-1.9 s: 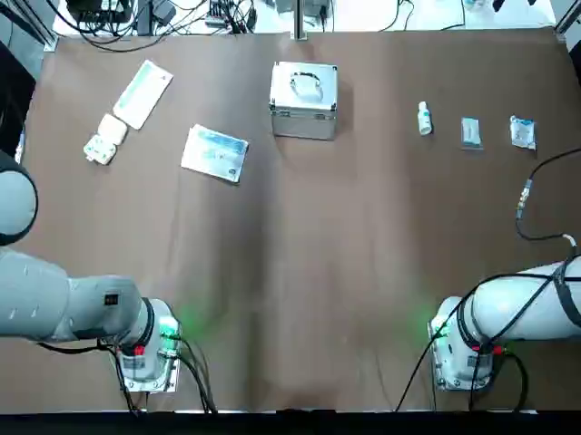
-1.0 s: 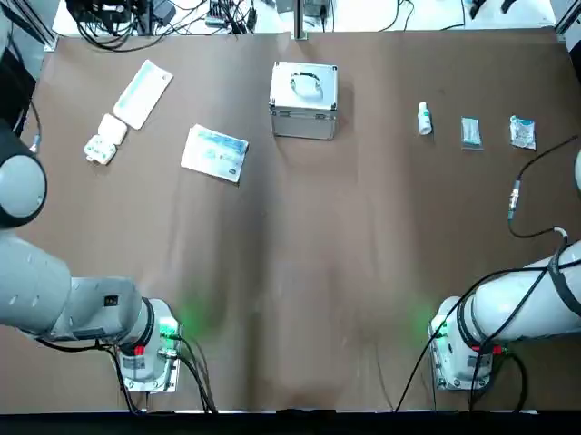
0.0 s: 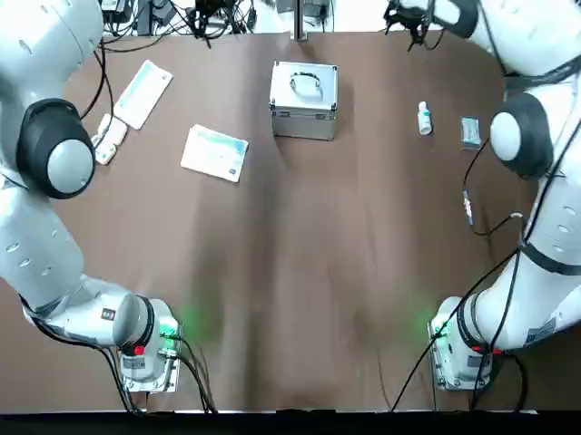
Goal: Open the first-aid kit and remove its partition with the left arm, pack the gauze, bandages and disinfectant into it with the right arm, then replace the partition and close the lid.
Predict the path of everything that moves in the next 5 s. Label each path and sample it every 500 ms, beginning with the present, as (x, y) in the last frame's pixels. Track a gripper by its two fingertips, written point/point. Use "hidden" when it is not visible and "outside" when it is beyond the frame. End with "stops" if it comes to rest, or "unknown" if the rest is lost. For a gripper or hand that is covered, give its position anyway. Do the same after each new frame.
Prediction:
left gripper: (209, 47)/(229, 30) (249, 61)/(259, 44) (279, 78)/(282, 64) (284, 87)/(286, 73) (288, 94)/(289, 79) (291, 96)/(291, 81) (293, 100)/(293, 85) (295, 103)/(295, 88) (296, 98)/(296, 86) (298, 93)/(298, 85) (298, 87)/(298, 82)
right gripper: (386, 34)/(409, 51) (368, 42)/(385, 64) (352, 51)/(364, 76) (342, 69)/(351, 93) (335, 78)/(343, 101) (333, 77)/(341, 101) stops

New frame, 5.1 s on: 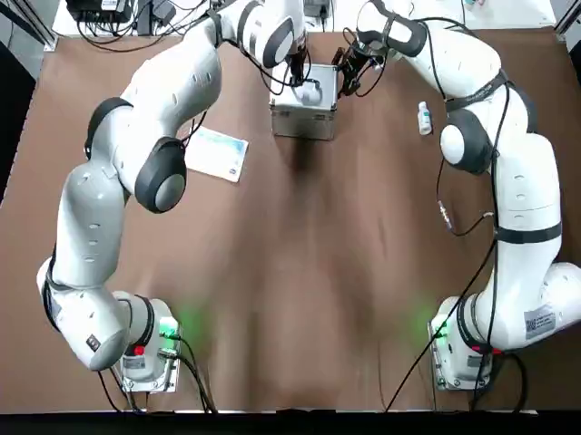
left gripper: (298, 86)/(298, 82) (298, 83)/(298, 79) (298, 83)/(298, 78) (298, 86)/(298, 81) (299, 92)/(299, 87) (299, 98)/(299, 93) (299, 100)/(299, 96) (300, 106)/(300, 102) (304, 126)/(304, 120) (302, 131)/(302, 126) (300, 137)/(300, 131)

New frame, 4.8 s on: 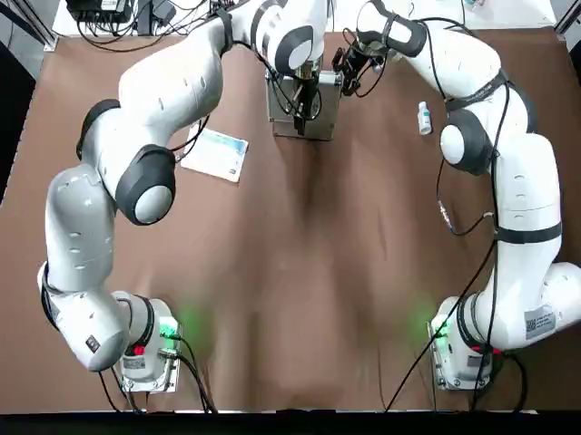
left gripper: (300, 135)/(300, 130) (300, 139)/(300, 133) (300, 137)/(300, 130) (296, 140)/(297, 130) (292, 144)/(294, 130) (289, 138)/(291, 121) (283, 124)/(287, 106) (270, 102)/(291, 84) (261, 73)/(293, 62) (266, 56)/(299, 52) (276, 56)/(306, 54)
right gripper: (332, 76)/(339, 99) (332, 76)/(339, 99) (332, 76)/(339, 99) (332, 76)/(339, 99) (332, 76)/(339, 99) (333, 75)/(341, 98) (345, 60)/(354, 83) (385, 41)/(400, 63) (428, 15)/(451, 31) (442, 21)/(468, 31) (432, 55)/(457, 61)

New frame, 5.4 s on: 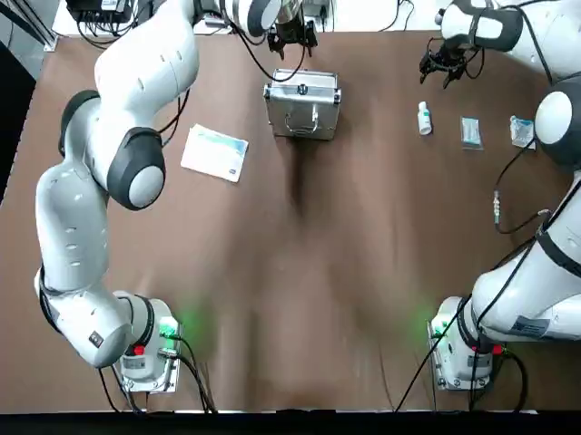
left gripper: (282, 60)/(310, 57) (278, 56)/(305, 52) (272, 50)/(300, 45) (276, 63)/(301, 61) (279, 75)/(304, 75) (280, 83)/(305, 83) (281, 88)/(305, 88) (281, 90)/(305, 91) (283, 92)/(305, 94) stops
right gripper: (421, 83)/(444, 88) (417, 101)/(438, 105) (413, 117)/(432, 121) (413, 122)/(432, 125) (414, 126)/(432, 127) (417, 128)/(431, 128) (419, 128)/(433, 129) (421, 121)/(435, 122) stops

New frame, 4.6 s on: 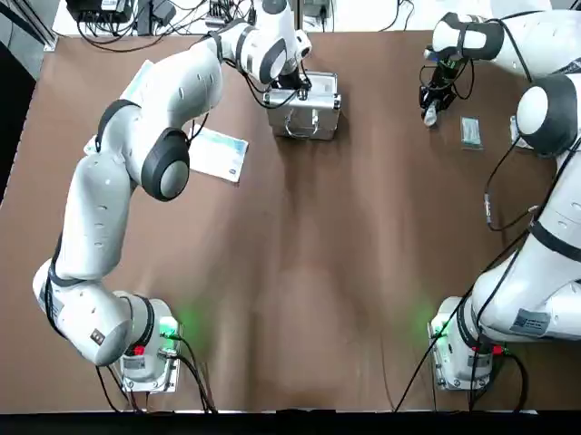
white partition tray: (305, 86) (305, 86) (305, 86) (305, 86) (305, 86) (306, 85) (306, 83) (308, 73) (295, 50) (247, 13) (230, 11)
small white disinfectant bottle: (431, 110) (431, 110) (431, 110) (431, 110) (431, 110) (431, 110) (431, 110) (427, 105) (409, 91) (388, 81) (359, 78)
left gripper: (285, 93)/(303, 94) (287, 94)/(302, 95) (290, 94)/(300, 95) (291, 94)/(299, 95) (292, 94)/(299, 95) (292, 92)/(299, 93) (292, 91)/(300, 91) (294, 79)/(301, 79) (281, 55)/(288, 54) (241, 12)/(246, 11) (220, 18)/(226, 17)
right gripper: (423, 117)/(437, 118) (423, 117)/(437, 118) (423, 117)/(437, 118) (423, 117)/(437, 118) (422, 117)/(437, 118) (422, 117)/(437, 118) (422, 117)/(437, 118) (419, 113)/(434, 114) (399, 97)/(414, 99) (379, 86)/(394, 89) (350, 81)/(364, 85)

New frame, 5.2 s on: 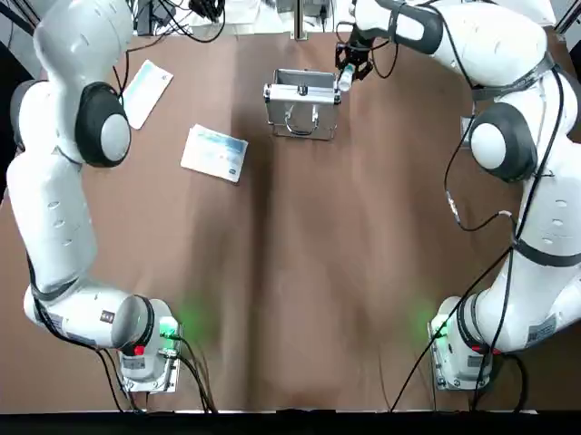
white partition tray: (224, 11) (226, 38) (228, 63) (228, 69) (228, 75) stops
small white disinfectant bottle: (347, 77) (337, 83) (328, 89) hidden hidden hidden hidden hidden hidden hidden hidden
left gripper: (212, 22)/(219, 21) (215, 46)/(222, 44) (216, 64)/(224, 62) (204, 45)/(219, 44) (191, 26)/(214, 26) (150, 13)/(174, 13) outside outside outside outside outside
right gripper: (338, 80)/(352, 83) (328, 85)/(342, 89) (321, 89)/(334, 94) (323, 85)/(337, 92) (326, 82)/(339, 90) (372, 67)/(386, 75) (428, 74)/(442, 80) (461, 95)/(475, 98) (466, 118)/(480, 120) (466, 131)/(479, 132) (468, 134)/(477, 135)

